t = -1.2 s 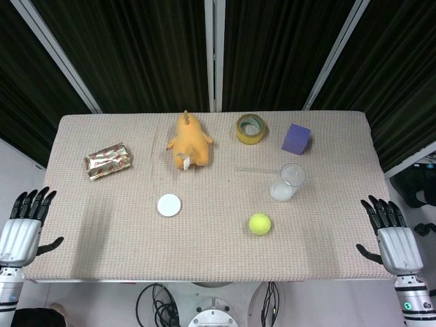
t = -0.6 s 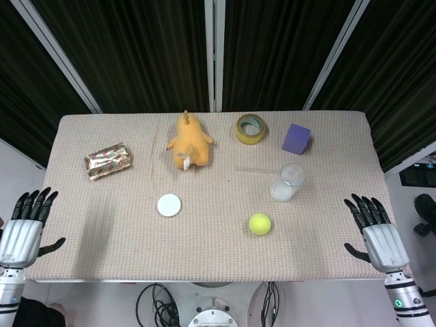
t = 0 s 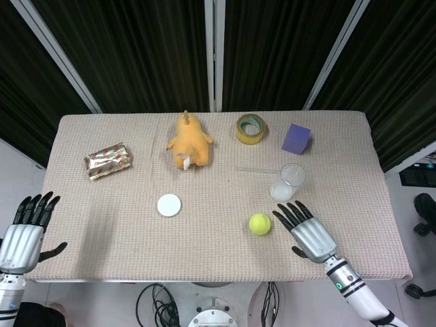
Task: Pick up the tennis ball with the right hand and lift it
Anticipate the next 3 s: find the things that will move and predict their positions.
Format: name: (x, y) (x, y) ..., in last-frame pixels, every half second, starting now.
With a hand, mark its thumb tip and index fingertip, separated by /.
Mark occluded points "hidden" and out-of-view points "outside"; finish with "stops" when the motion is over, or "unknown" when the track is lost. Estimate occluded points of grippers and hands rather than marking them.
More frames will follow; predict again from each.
yellow tennis ball: (260, 224) (260, 224) (259, 224) (256, 219) (279, 184) (296, 167) (294, 175)
right robot hand: (292, 247)/(273, 211) (267, 243)/(247, 211) (264, 236)/(247, 210) (260, 230)/(247, 209) (281, 198)/(273, 171) (296, 180)/(291, 155) (294, 188)/(287, 163)

